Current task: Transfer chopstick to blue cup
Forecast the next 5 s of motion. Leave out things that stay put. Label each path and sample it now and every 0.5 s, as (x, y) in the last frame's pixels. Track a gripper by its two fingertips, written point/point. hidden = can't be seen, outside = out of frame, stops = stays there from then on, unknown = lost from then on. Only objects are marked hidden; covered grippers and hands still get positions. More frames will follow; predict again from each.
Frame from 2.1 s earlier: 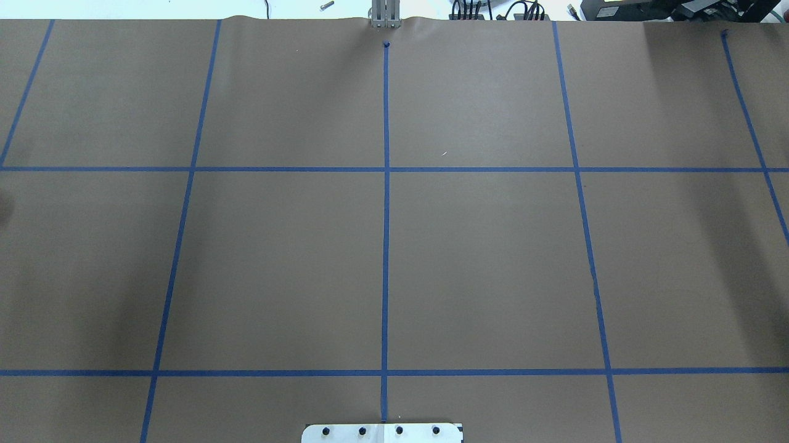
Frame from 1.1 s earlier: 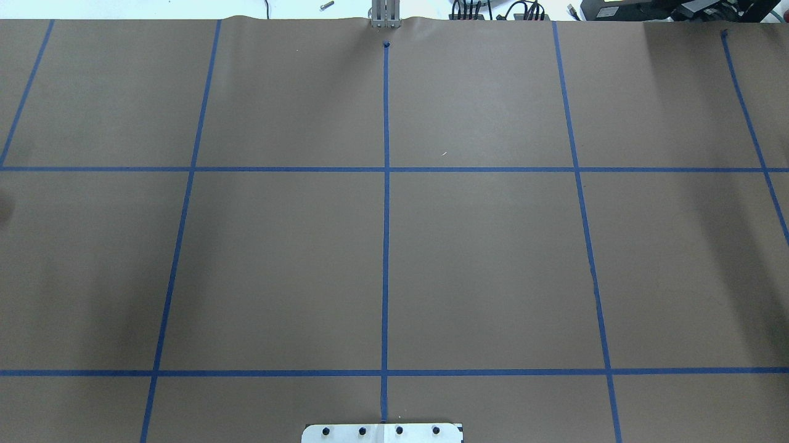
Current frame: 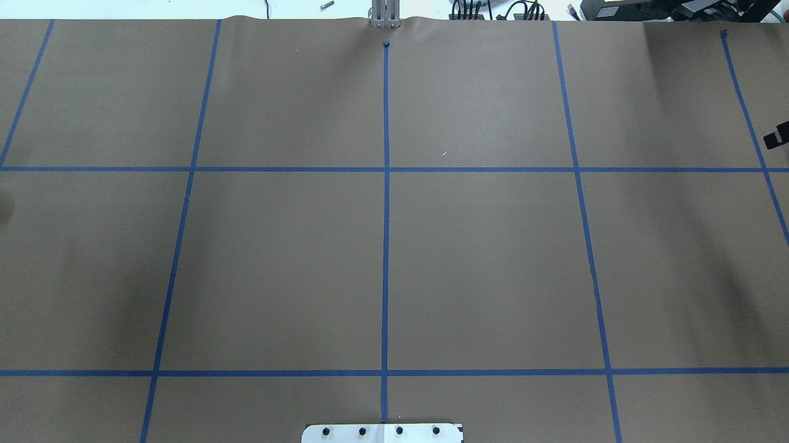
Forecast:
blue cup: hidden hidden hidden hidden hidden hidden hidden (50, 158) (164, 172) (283, 209) (355, 228)
robot's left gripper: outside outside outside outside outside outside outside (23, 136)/(26, 136) (186, 162)/(189, 161) (314, 205)/(317, 205) (379, 223)/(382, 223)
robot's right gripper: (767, 143)/outside (703, 155)/(749, 141) (694, 162)/(739, 147) stops

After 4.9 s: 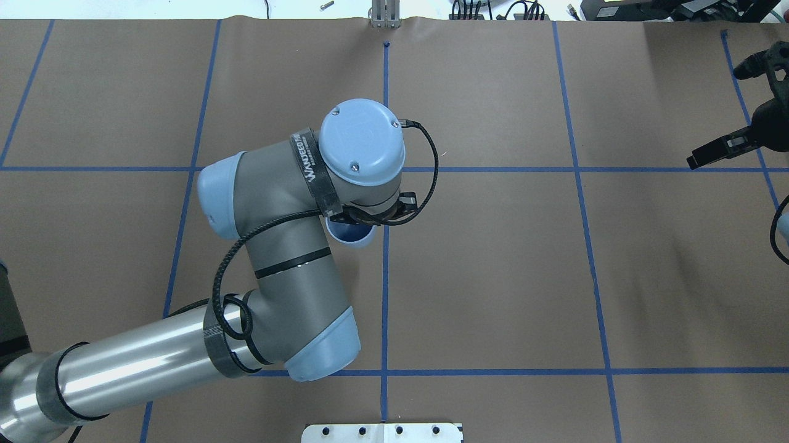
blue cup: (351, 226) (377, 238) (386, 242) stops
robot's left gripper: (374, 221)/(376, 221) (396, 239)/(399, 239) (395, 240)/(416, 238) (346, 180)/(401, 176) (156, 73)/(209, 84) outside outside outside outside outside outside
robot's right gripper: (691, 163)/(736, 149) (691, 164)/(736, 149) (691, 164)/(736, 149) (695, 160)/(740, 145) (761, 151)/outside outside outside outside outside outside outside

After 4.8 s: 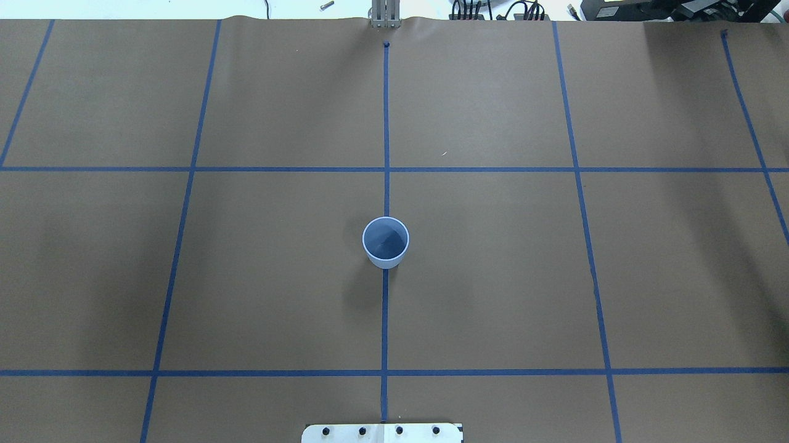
pink chopstick: hidden hidden hidden hidden hidden hidden hidden hidden hidden (695, 62) (601, 99)
robot's right gripper: outside outside outside outside outside outside outside outside outside outside (640, 74)/(642, 70)

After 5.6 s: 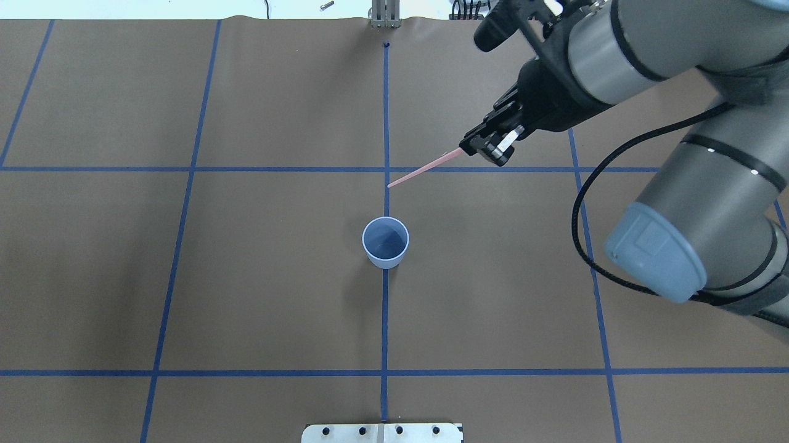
pink chopstick: (434, 165) (415, 195) (410, 222) (411, 236) (410, 240) stops
robot's right gripper: (466, 149)/(469, 144) (433, 183)/(436, 178) (437, 210)/(441, 205) (436, 230)/(439, 226) (429, 232)/(434, 226) (420, 236)/(445, 203) (498, 137)/(540, 105) (662, 86)/(712, 68) outside outside outside

